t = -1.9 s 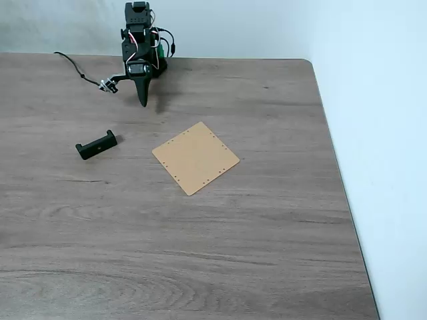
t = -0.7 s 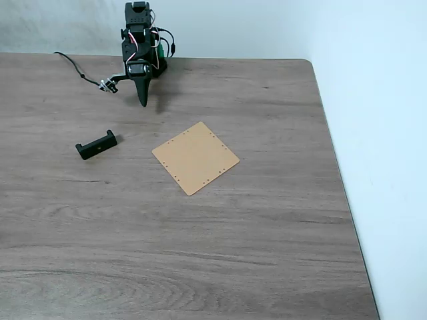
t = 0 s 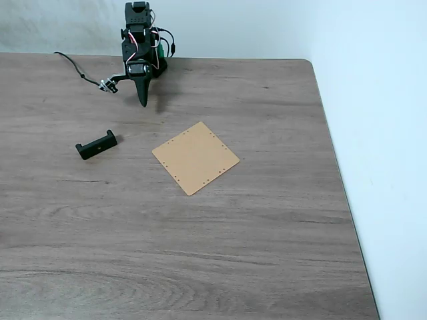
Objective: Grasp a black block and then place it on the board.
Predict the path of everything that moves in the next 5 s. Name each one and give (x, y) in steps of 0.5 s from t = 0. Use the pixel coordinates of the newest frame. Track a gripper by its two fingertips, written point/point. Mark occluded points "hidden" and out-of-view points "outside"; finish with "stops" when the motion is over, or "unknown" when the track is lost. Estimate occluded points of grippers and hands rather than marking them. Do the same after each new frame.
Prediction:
gripper: (144, 108)/(144, 108) (144, 108)/(144, 108) (144, 108)/(144, 108) (144, 108)/(144, 108) (146, 108)/(146, 108) (137, 105)/(137, 105) (109, 111)/(110, 112) (99, 126)/(101, 132) (96, 134)/(98, 140) (95, 142)/(97, 148) (98, 148)/(99, 153)

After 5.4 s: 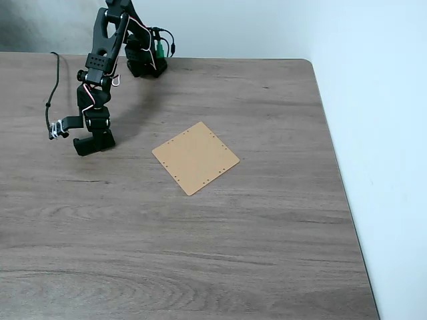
black block: (94, 143) (116, 132) (158, 129) (178, 139) (181, 144) (183, 145) (184, 146) stops
gripper: (97, 149)/(97, 149) (108, 138)/(108, 138) (174, 130)/(174, 130) (183, 145)/(183, 145) (186, 149)/(186, 149) (187, 150)/(192, 152) (187, 148)/(195, 151) (156, 128)/(156, 128) (137, 111)/(137, 111) (144, 106)/(144, 106) (146, 108)/(146, 108)

